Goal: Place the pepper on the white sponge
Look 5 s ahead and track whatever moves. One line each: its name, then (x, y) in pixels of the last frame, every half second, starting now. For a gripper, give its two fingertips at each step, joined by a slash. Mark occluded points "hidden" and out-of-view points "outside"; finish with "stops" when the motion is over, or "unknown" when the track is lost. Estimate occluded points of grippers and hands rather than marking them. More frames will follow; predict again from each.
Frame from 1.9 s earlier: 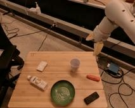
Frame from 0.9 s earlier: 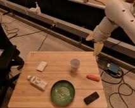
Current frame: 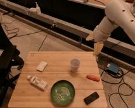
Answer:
robot's right gripper: (94, 57)/(88, 42) (95, 55)/(89, 41) (98, 56)/(93, 42) (96, 65)/(93, 52) (93, 72)/(92, 60) (93, 72)/(92, 60) (92, 73)/(91, 61) (93, 76)/(92, 65) (94, 79)/(94, 69) (93, 80)/(93, 70) (93, 80)/(93, 70)

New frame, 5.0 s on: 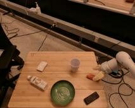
red pepper: (93, 78) (93, 78) (93, 78) (93, 78) (93, 78) (92, 78) (92, 75) (88, 68) (80, 62) (72, 56) (69, 54)
robot's right gripper: (93, 80)/(93, 70) (94, 80)/(95, 69) (95, 82)/(97, 71) (94, 85)/(96, 74) (93, 85)/(95, 78) (94, 82)/(94, 81) (93, 76)/(93, 75) (91, 68)/(92, 67) (85, 59)/(86, 59) (73, 56)/(73, 55) (73, 56)/(73, 55)

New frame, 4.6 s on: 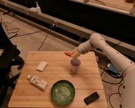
red pepper: (70, 54) (68, 54) (66, 53) (63, 53) (55, 56) (52, 58) (50, 58) (48, 58) (43, 61) (38, 64) (38, 65)
robot's right gripper: (73, 56)/(73, 55) (73, 56)/(73, 55) (72, 55)/(72, 54) (65, 54)/(65, 53) (58, 56)/(57, 56) (54, 58)/(54, 58) (54, 58)/(54, 58) (52, 58)/(52, 57) (46, 61)/(46, 60) (41, 66)/(41, 63) (41, 69)/(40, 61)

